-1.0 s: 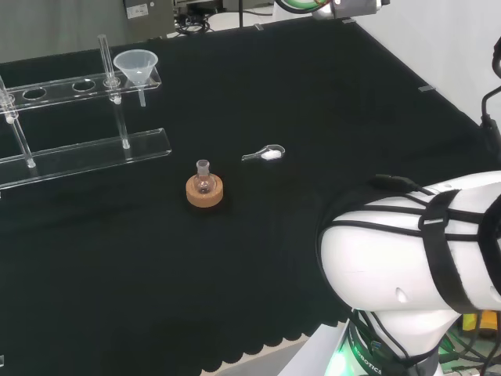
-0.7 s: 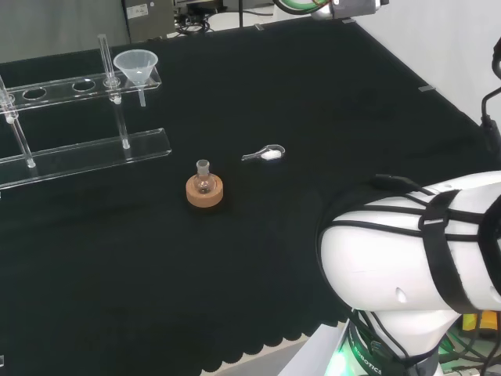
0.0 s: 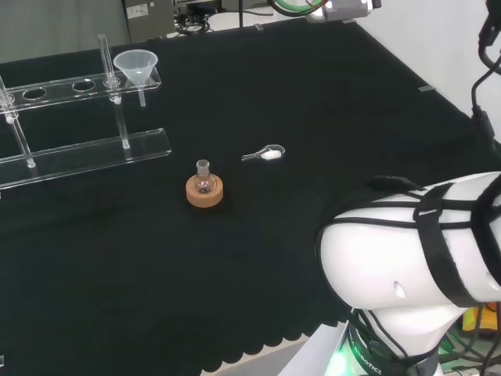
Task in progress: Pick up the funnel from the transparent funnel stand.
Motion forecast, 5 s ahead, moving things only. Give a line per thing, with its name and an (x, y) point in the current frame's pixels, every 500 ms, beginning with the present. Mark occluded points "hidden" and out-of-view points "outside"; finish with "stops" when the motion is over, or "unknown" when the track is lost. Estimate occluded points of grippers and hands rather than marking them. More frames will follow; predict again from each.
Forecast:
robot's hand: outside outside outside outside outside (165, 17) (146, 35) (134, 45) (126, 50) (122, 53) (123, 60)

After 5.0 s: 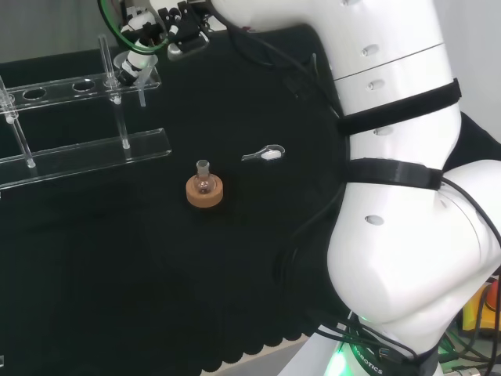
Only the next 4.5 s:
translucent plastic funnel: (137, 70) (137, 70) (138, 71) (138, 71) (139, 70) (140, 58) (142, 50) (152, 47) (167, 46) (179, 46)
robot's hand: (123, 60) (122, 62) (122, 66) (127, 69) (130, 70) (131, 63) (132, 57) (138, 44) (154, 40) (173, 54)

